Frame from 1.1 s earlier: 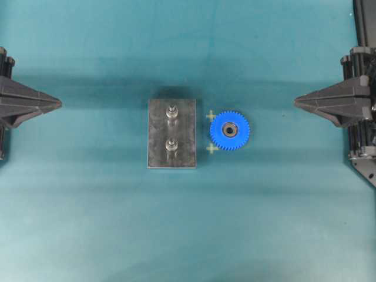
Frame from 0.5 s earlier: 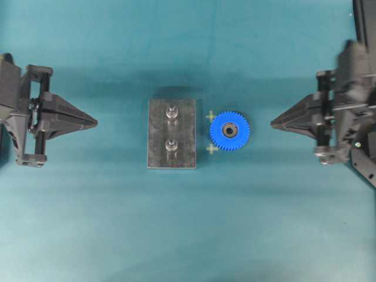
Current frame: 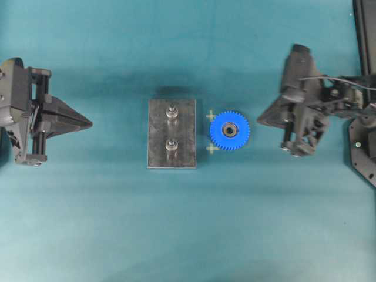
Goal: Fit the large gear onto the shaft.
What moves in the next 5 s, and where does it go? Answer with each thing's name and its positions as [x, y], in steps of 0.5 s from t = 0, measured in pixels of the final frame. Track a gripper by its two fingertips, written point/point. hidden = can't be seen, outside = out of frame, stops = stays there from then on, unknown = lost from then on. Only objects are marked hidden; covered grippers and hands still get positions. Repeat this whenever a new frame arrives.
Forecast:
large blue gear: [230, 130] [230, 130] [230, 130] [230, 130] [230, 130] [227, 129] [216, 121] [201, 112] [180, 102] [174, 104] [171, 106]
robot's right gripper: [260, 122]/[260, 121] [239, 133]/[248, 100] [229, 134]/[238, 104] [230, 132]/[239, 102] [228, 133]/[237, 103] [231, 129]/[236, 111] [229, 124]/[234, 107] [201, 107]/[208, 89] [180, 98]/[187, 80] [172, 100]/[179, 82] [170, 102]/[177, 85]

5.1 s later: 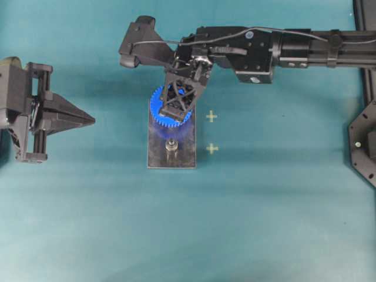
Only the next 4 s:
robot's right gripper: [171, 103]/[177, 85] [172, 103]/[178, 86] [170, 106]/[179, 84] [170, 110]/[181, 82] [180, 120]/[190, 92] [174, 113]/[184, 85] [198, 108]/[208, 78] [216, 126]/[223, 95] [226, 128]/[232, 96]

